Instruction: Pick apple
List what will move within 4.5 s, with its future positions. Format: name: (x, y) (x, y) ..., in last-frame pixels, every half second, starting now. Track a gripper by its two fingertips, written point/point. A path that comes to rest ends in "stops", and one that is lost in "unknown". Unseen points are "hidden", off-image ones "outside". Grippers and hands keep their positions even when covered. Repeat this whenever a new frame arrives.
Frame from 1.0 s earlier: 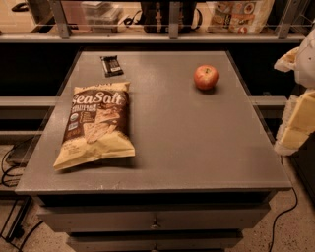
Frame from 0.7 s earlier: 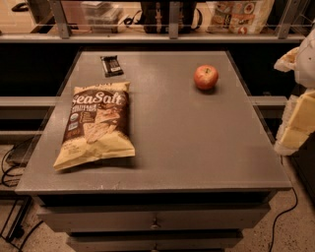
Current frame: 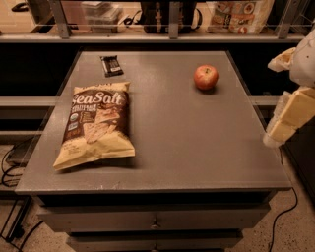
red apple: (206, 77) (206, 77) (206, 77) (206, 77) (206, 77) (206, 77) (206, 77) (206, 77) (207, 76) (210, 62)
robot gripper: (270, 142)/(270, 65) (242, 121)/(255, 59) (227, 113)/(245, 56) (218, 109)/(239, 55) (205, 101)/(230, 54) (196, 97)/(221, 58) (189, 94)/(215, 62) (190, 91)/(212, 65) (195, 85)/(208, 68) (199, 71)/(211, 54)

